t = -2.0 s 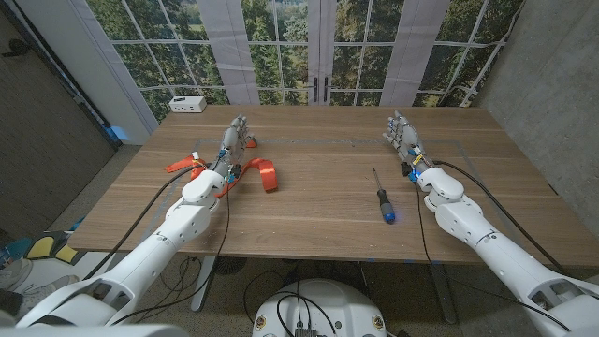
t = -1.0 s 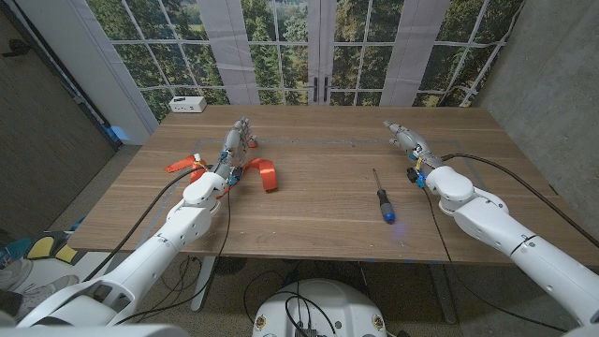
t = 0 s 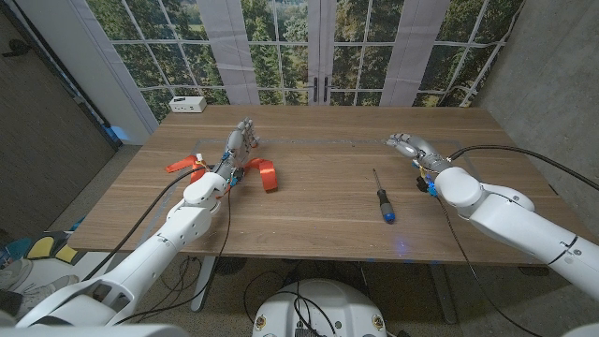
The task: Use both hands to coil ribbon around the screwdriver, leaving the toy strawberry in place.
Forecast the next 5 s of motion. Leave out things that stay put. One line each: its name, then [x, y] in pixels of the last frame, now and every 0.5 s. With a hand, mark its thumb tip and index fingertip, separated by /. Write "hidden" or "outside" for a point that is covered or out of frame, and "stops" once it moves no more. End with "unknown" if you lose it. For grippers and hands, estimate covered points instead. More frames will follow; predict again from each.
right robot hand: [387, 142]/[389, 137] [387, 151]/[393, 144] [387, 159]/[397, 152] [388, 167]/[401, 157] [387, 174]/[402, 166] [384, 182]/[399, 174] [380, 187]/[396, 179] [379, 190]/[394, 183] [376, 200]/[391, 192] [380, 206]/[390, 195] [384, 208]/[389, 194]

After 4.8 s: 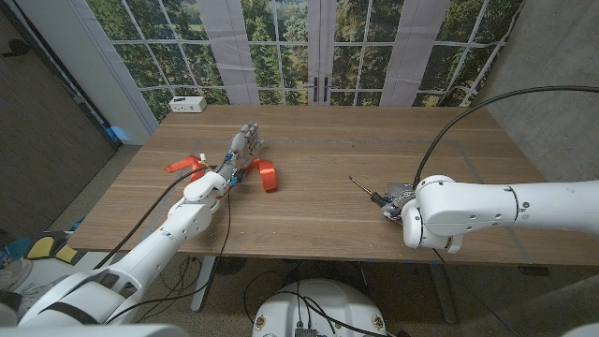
black and blue screwdriver: [376, 198] [380, 190] [382, 181] [383, 172] [385, 164] [386, 158] [388, 156] [389, 154] [391, 153] [393, 153] [396, 154]
left robot hand: [257, 125]/[252, 122] [257, 125]/[252, 122] [260, 125]/[252, 123] [264, 129]/[251, 125] [268, 138]/[248, 131] [273, 143]/[248, 136] [277, 149]/[250, 138] [281, 154]/[252, 139] [282, 159]/[255, 146] [282, 165]/[257, 159] [284, 168]/[259, 168]
right robot hand: [383, 210]/[388, 197] [385, 204]/[391, 191] [386, 197]/[393, 183] [386, 189]/[395, 174] [389, 183]/[396, 168] [390, 177]/[398, 161] [392, 174]/[399, 159] [394, 172]/[401, 157] [397, 170]/[402, 155] [400, 170]/[404, 155] [402, 171]/[407, 156]

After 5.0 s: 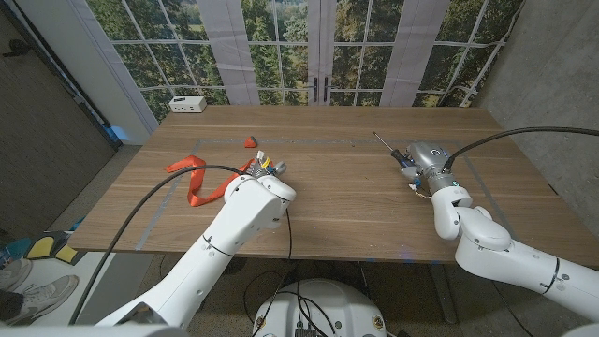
black and blue screwdriver: [396, 154] [398, 154] [399, 154] [398, 152] [393, 150] [387, 147] [380, 144] [373, 140] [363, 138] [351, 134] [339, 129]
red ribbon spool: [268, 176] [268, 176] [269, 175] [267, 171] [261, 162] [259, 149] [257, 136] [255, 124] [256, 105] [257, 91] [258, 87]
left robot hand: [284, 168]/[259, 168] [284, 171]/[260, 171] [281, 173]/[261, 173] [275, 171]/[258, 169] [270, 162]/[252, 157] [268, 148]/[250, 143] [266, 134]/[248, 129] [265, 120]/[246, 115] [265, 103]/[247, 96] [265, 90]/[249, 80] [266, 87]/[250, 75]
right robot hand: [402, 171]/[407, 156] [405, 171]/[409, 156] [406, 171]/[410, 156] [404, 168]/[409, 154] [400, 166]/[404, 152] [393, 163]/[398, 148] [387, 159]/[392, 145] [380, 156]/[386, 141] [369, 154]/[375, 138] [358, 151]/[364, 134] [347, 145]/[351, 128]

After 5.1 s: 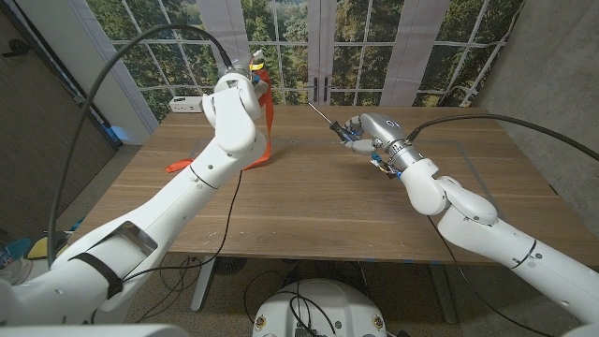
black and blue screwdriver: [336, 127] [322, 126] [309, 129] [300, 131] [295, 128] [293, 125] [297, 118] [307, 106] [316, 92] [322, 82] [323, 78]
red ribbon spool: [258, 85] [258, 76] [259, 71] [262, 70] [267, 74] [271, 78] [271, 81] [270, 89] [271, 103] [268, 115] [260, 122]
left robot hand: [267, 85]/[250, 74] [267, 75]/[251, 65] [269, 68]/[252, 59] [270, 70]/[256, 57] [275, 74]/[263, 57] [278, 78]/[268, 59] [277, 81]/[269, 62] [276, 89]/[268, 69] [277, 103]/[268, 83] [274, 114]/[265, 96] [265, 119]/[255, 103]
right robot hand: [344, 144]/[348, 127] [331, 142]/[334, 124] [319, 145]/[322, 126] [312, 146]/[314, 126] [308, 142]/[309, 123] [305, 138]/[307, 119] [308, 132]/[310, 113] [316, 121]/[320, 102] [324, 109]/[330, 91] [328, 102]/[334, 84] [329, 99]/[335, 81]

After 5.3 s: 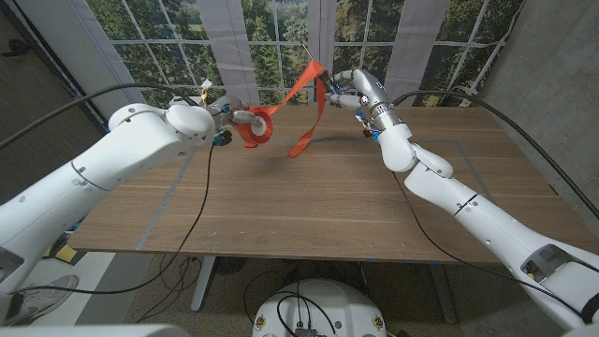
black and blue screwdriver: [324, 75] [309, 77] [300, 82] [292, 90] [289, 100] [287, 111] [287, 117] [295, 119] [307, 114] [317, 105] [325, 96]
red ribbon spool: [255, 126] [245, 113] [245, 101] [254, 89] [259, 75] [263, 61] [271, 50] [279, 46] [283, 51] [287, 64] [292, 79]
left robot hand: [259, 123]/[249, 108] [250, 109]/[238, 97] [249, 97]/[238, 88] [258, 85]/[246, 77] [264, 71]/[251, 62] [269, 57]/[256, 46] [278, 47]/[265, 35] [285, 42]/[272, 28] [289, 48]/[276, 32] [294, 61]/[279, 44] [298, 76]/[284, 58]
right robot hand: [329, 97]/[335, 80] [315, 99]/[321, 80] [307, 103]/[312, 84] [301, 109]/[305, 89] [299, 118]/[303, 98] [298, 127]/[301, 108] [298, 132]/[300, 113] [305, 133]/[308, 113] [315, 127]/[320, 108] [324, 119]/[328, 101] [332, 111]/[336, 93]

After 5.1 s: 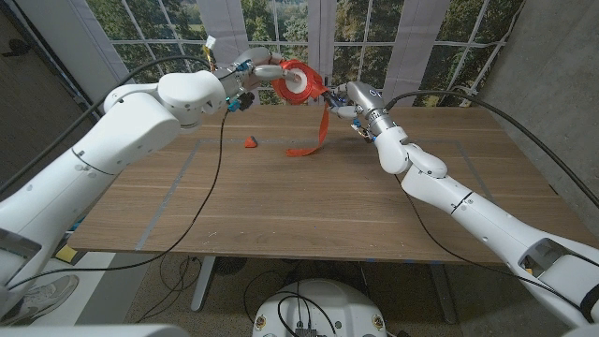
black and blue screwdriver: [327, 95] [333, 88] [337, 82] [338, 78] [327, 79] [315, 81] [305, 82] [293, 93] [287, 105] [284, 115] [282, 120]
red ribbon spool: [293, 81] [289, 103] [279, 121] [267, 130] [259, 125] [256, 117] [256, 110] [264, 99] [268, 86] [271, 72] [274, 65]
left robot hand: [299, 79]/[285, 61] [295, 99]/[281, 83] [285, 117]/[271, 104] [272, 127]/[259, 115] [264, 121]/[251, 111] [260, 113]/[247, 104] [260, 107]/[247, 98] [269, 95]/[256, 86] [273, 81]/[260, 71] [277, 69]/[264, 57] [281, 62]/[268, 50]
right robot hand: [333, 110]/[338, 92] [338, 106]/[343, 88] [341, 101]/[347, 83] [340, 98]/[347, 80] [331, 99]/[338, 81] [320, 102]/[327, 82] [312, 103]/[317, 82] [299, 111]/[305, 89] [297, 121]/[300, 100] [296, 130]/[297, 109] [294, 134]/[296, 113]

